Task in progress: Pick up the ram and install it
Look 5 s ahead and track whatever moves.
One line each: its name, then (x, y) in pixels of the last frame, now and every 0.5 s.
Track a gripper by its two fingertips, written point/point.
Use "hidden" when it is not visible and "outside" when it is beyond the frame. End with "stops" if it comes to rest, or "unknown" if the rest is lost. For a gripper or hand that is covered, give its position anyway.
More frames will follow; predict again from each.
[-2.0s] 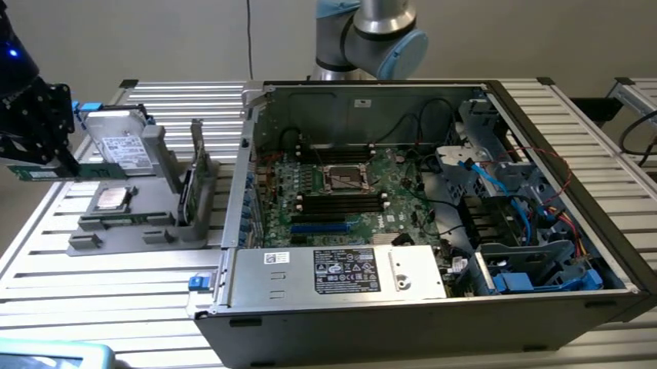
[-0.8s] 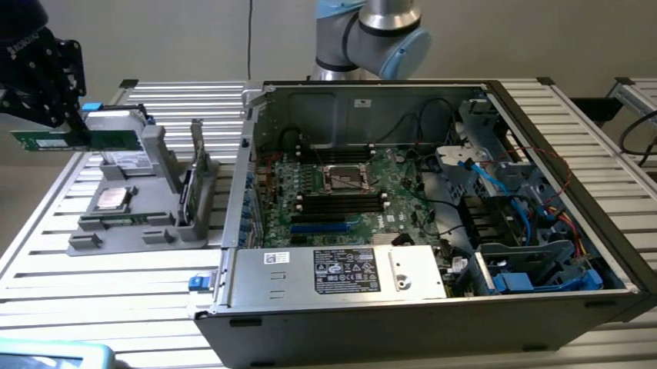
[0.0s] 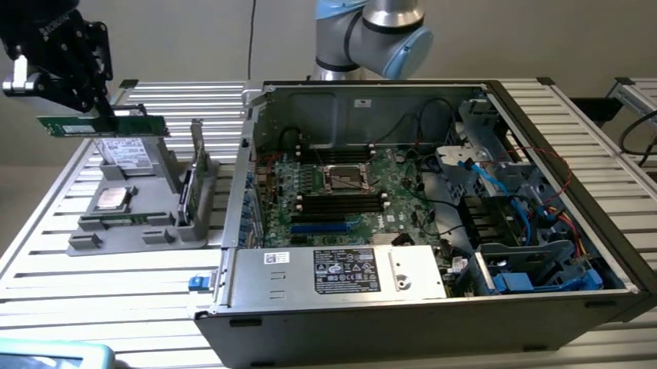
green RAM stick: (104, 126) (115, 122) (126, 119) (137, 116) (143, 118) (149, 119) (155, 120) (167, 122) (184, 125) (200, 124) (219, 124)
gripper: (109, 127)/(107, 130) (127, 122)/(125, 125) (142, 116)/(140, 118) (142, 118)/(140, 120) (148, 121)/(147, 124) (148, 121)/(147, 123) (156, 121)/(155, 124) (171, 123)/(170, 126) (188, 125)/(187, 128) (206, 125)/(205, 128) (224, 125)/(223, 128)

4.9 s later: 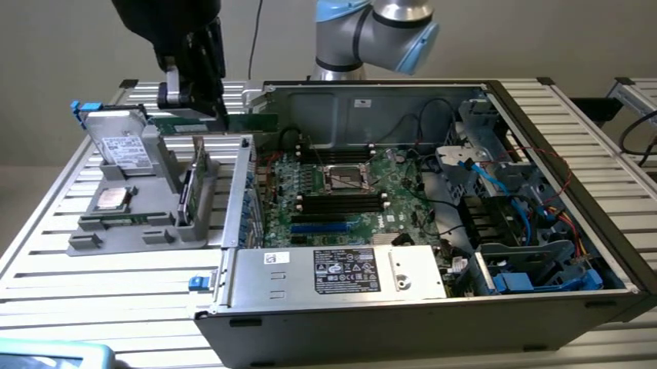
green RAM stick: (215, 124) (237, 124) (258, 123) (279, 125) (300, 129) (320, 133) (338, 137) (344, 140) (350, 143) (356, 146) (359, 149)
gripper: (220, 125)/(219, 128) (241, 125)/(240, 128) (262, 124)/(261, 127) (282, 124)/(282, 127) (303, 126)/(302, 129) (323, 132)/(323, 135) (341, 137)/(341, 140) (359, 144)/(359, 147) (364, 152)/(364, 154) (362, 151)/(362, 154) (360, 148)/(360, 150)

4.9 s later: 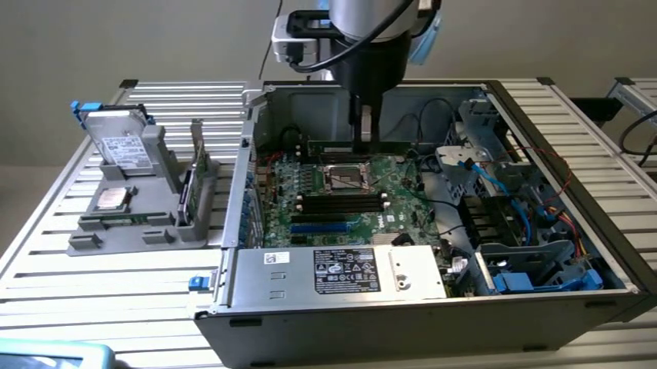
green RAM stick: (360, 149) (356, 151) (352, 152) (347, 154) (344, 157) (344, 160) (343, 164) (343, 168) (343, 170) (345, 172) (346, 175)
gripper: (360, 148)/(360, 151) (358, 146)/(358, 149) (352, 147)/(352, 149) (345, 151)/(344, 153) (344, 156)/(344, 158) (344, 160)/(344, 163) (344, 165)/(344, 167) (344, 169)/(344, 171) (343, 170)/(343, 172) (346, 172)/(346, 174) (346, 176)/(346, 178)

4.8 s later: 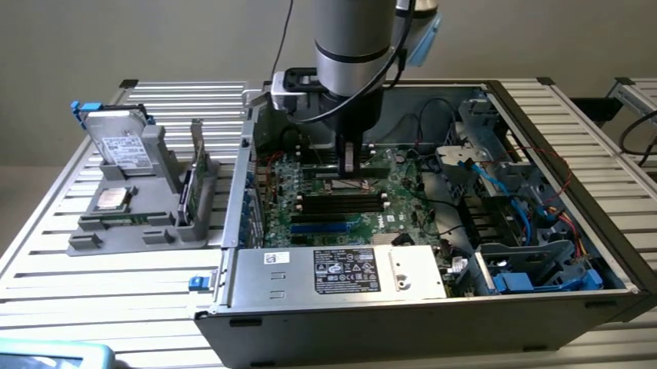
green RAM stick: (346, 174) (345, 176) (345, 178) (345, 181) (345, 184) (346, 189) (345, 190) stops
gripper: (347, 173)/(347, 176) (345, 177)/(345, 180) (345, 177)/(345, 179) (345, 181)/(345, 183) (346, 184)/(346, 186) (347, 188)/(347, 190) (346, 191)/(346, 193) stops

